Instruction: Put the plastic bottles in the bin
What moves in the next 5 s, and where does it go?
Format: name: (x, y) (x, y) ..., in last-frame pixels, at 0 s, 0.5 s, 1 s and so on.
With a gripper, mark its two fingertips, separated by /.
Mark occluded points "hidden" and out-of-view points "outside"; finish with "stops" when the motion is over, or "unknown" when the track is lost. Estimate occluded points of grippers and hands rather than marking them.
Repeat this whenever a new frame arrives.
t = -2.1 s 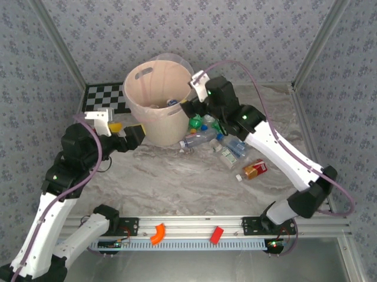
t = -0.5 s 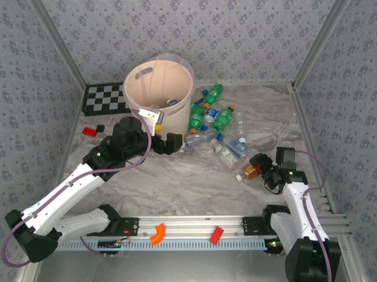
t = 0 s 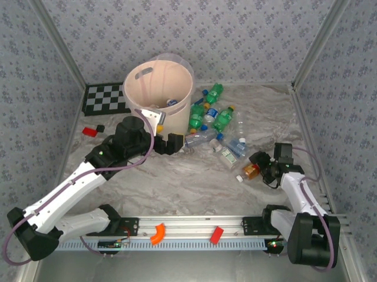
orange drink bottle with red label: (253, 170) (253, 170) (251, 153) (228, 121) (194, 87) (168, 79) hidden hidden hidden hidden hidden
robot's left gripper: (162, 126)/(181, 133) (161, 126)/(181, 132) (146, 121)/(168, 125) (120, 122)/(145, 122) (113, 126)/(138, 125) (110, 127)/(136, 126) (114, 127)/(139, 127) (133, 128)/(156, 132) (146, 128)/(168, 134) stops
robot's right gripper: (253, 159)/(262, 171) (255, 159)/(262, 169) (256, 143)/(264, 150) (230, 112)/(240, 115) (187, 73)/(198, 73) (159, 73)/(172, 69) (155, 77)/(178, 70) (171, 90)/(194, 82) (200, 113)/(222, 109) (213, 141)/(233, 139) (213, 149)/(231, 147)

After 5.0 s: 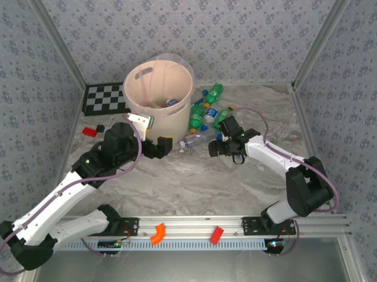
clear bottle with white and green label: (224, 155) (221, 154) (220, 153) (219, 152) (223, 140) (210, 110) (183, 82) (161, 88) (156, 103) (157, 106) (157, 106)
robot's left gripper: (147, 129)/(169, 135) (147, 129)/(169, 135) (145, 128)/(167, 135) (143, 128)/(165, 134) (141, 127)/(164, 133) (120, 124)/(145, 125) (108, 130)/(133, 130) (100, 137)/(125, 137) (104, 133)/(131, 136) (121, 129)/(146, 133) (153, 122)/(177, 130)
robot's right gripper: (213, 149)/(231, 147) (209, 154)/(225, 151) (210, 157)/(226, 154) (211, 157)/(223, 155) (215, 143)/(227, 142) (210, 116)/(221, 116) (173, 77)/(183, 77) (152, 68)/(165, 71) (149, 68)/(167, 72) (177, 86)/(196, 87) (226, 111)/(243, 114)

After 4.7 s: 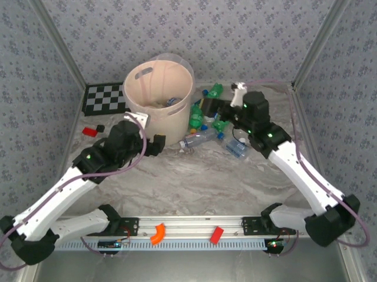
bluish bottle with white cap: (199, 138) (199, 138) (199, 138) hidden (199, 140) (198, 140) (198, 141) (196, 145) (193, 151) (190, 156) (190, 137)
robot's left gripper: (134, 128)/(159, 133) (162, 122)/(186, 133) (177, 128)/(197, 143) (190, 133)/(203, 149) (191, 129)/(202, 143) (194, 128)/(204, 142) (194, 132)/(202, 144) (195, 138)/(201, 148) (189, 153)/(195, 162) (186, 152)/(193, 159) (182, 138)/(191, 144)
robot's right gripper: (202, 98)/(221, 100) (232, 112)/(248, 116) (237, 116)/(252, 119) (244, 116)/(259, 120) (248, 115)/(262, 121) (249, 115)/(263, 122) (248, 115)/(262, 123) (248, 115)/(262, 123) (247, 115)/(260, 122) (243, 115)/(256, 122) (237, 94)/(251, 99)

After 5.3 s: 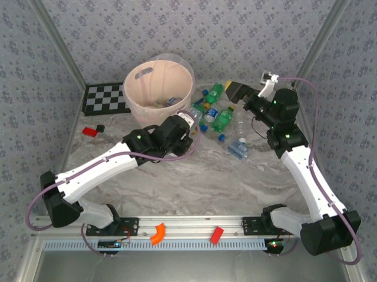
bluish bottle with white cap: (190, 125) (172, 109) (152, 86) (147, 74) (154, 74) (165, 89) (163, 101) stops
robot's left gripper: (177, 132)/(186, 137) (165, 119)/(176, 123) (141, 96)/(152, 95) (145, 71)/(155, 69) (151, 77)/(161, 76) (147, 81)/(164, 80) (141, 80)/(165, 78) (130, 97)/(154, 95) (123, 121)/(147, 119) (124, 123)/(146, 122) (122, 136)/(143, 136)
robot's right gripper: (228, 81)/(242, 86) (223, 86)/(238, 87) (213, 91)/(227, 90) (208, 92)/(223, 90) (208, 92)/(223, 89) (209, 93)/(224, 90) (209, 93)/(225, 90) (215, 90)/(232, 88) (216, 93)/(234, 92) (225, 129)/(245, 130) (231, 138)/(250, 142)

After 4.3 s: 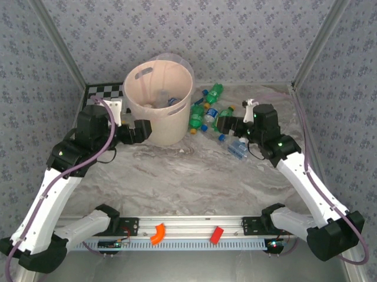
water bottle with blue cap and pale blue label: (236, 149) (236, 149) (236, 149) (234, 150) (230, 151) (229, 150) (229, 150) (225, 146) (215, 129) (176, 122) (170, 121)
robot's left gripper: (123, 122)/(146, 121) (125, 134)/(146, 133) (117, 140)/(138, 140) (119, 142)/(140, 144) (118, 144)/(139, 147) (116, 141)/(138, 144) (116, 136)/(138, 135) (117, 134)/(138, 133) (129, 129)/(147, 128) (154, 123)/(166, 122) (162, 121)/(175, 121)
robot's right gripper: (220, 118)/(239, 119) (230, 138)/(250, 141) (232, 137)/(250, 143) (223, 141)/(242, 144) (220, 149)/(239, 149) (220, 153)/(237, 152) (223, 158)/(238, 156) (220, 153)/(232, 151) (209, 139)/(221, 135) (174, 136)/(187, 127) (166, 137)/(179, 127)

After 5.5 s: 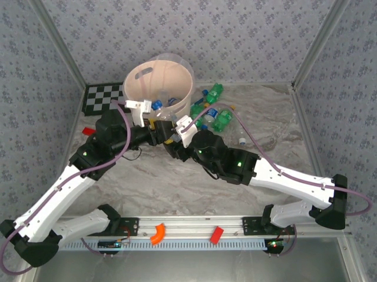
water bottle with blue cap and pale blue label: (167, 121) (166, 119) (149, 90) (147, 76) (163, 83) (173, 91) (173, 93) stops
robot's left gripper: (164, 120)/(174, 120) (161, 117)/(170, 118) (137, 90)/(148, 88) (134, 73)/(143, 66) (147, 81)/(158, 65) (136, 79)/(149, 61) (131, 91)/(148, 78) (132, 115)/(155, 117) (130, 127)/(153, 132) stops
robot's right gripper: (165, 137)/(178, 127) (164, 138)/(186, 122) (190, 133)/(213, 119) (198, 135)/(221, 121) (199, 137)/(223, 123) (197, 137)/(220, 124) (210, 120)/(234, 116) (229, 116)/(246, 119) (237, 124)/(252, 128) (238, 130)/(253, 134) (238, 137)/(249, 140)

